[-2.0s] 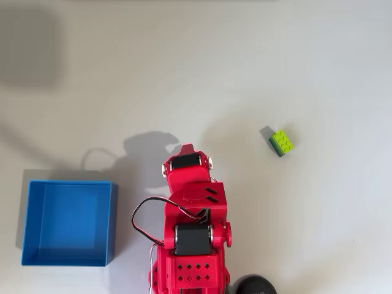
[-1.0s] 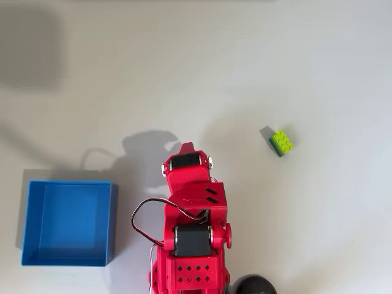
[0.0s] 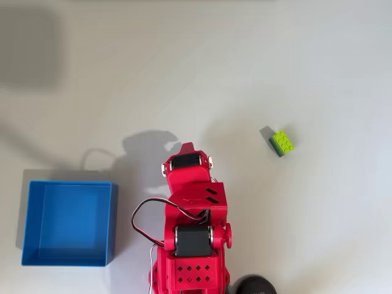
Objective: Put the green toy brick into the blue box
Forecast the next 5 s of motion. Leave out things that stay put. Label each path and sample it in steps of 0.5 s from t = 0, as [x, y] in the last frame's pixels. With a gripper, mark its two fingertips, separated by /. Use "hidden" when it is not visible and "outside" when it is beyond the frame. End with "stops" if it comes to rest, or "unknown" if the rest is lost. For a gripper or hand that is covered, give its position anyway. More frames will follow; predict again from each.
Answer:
red robot gripper: [187, 143]/[188, 152] [187, 143]/[188, 152] [185, 142]/[186, 150] [192, 134]/[193, 144] [208, 127]/[206, 140] [245, 126]/[236, 145] [283, 125]/[266, 150] [301, 126]/[280, 155] [293, 131]/[276, 155] [288, 134]/[276, 153] [285, 131]/[276, 146]

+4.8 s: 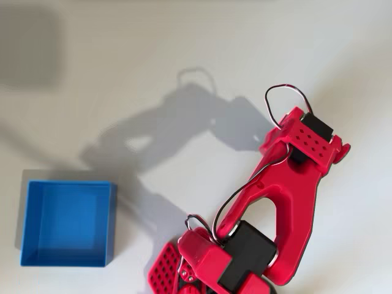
red robot gripper: [285, 135]/[276, 150] [285, 125]/[276, 140] [270, 102]/[263, 116] [214, 77]/[212, 92] [124, 102]/[130, 115] [52, 163]/[66, 171] [34, 203]/[51, 210] [33, 200]/[58, 211] [36, 191]/[63, 204] [65, 138]/[84, 156] [110, 101]/[121, 118]

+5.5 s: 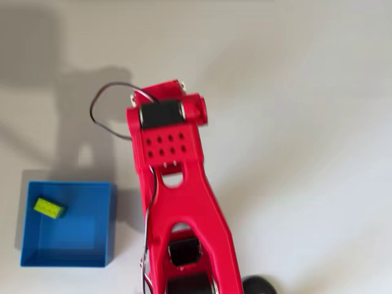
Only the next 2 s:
red robot gripper: [157, 92]/[160, 105] [172, 129]/[173, 138] [180, 149]/[181, 156] [180, 146]/[182, 154] [180, 146]/[182, 154]

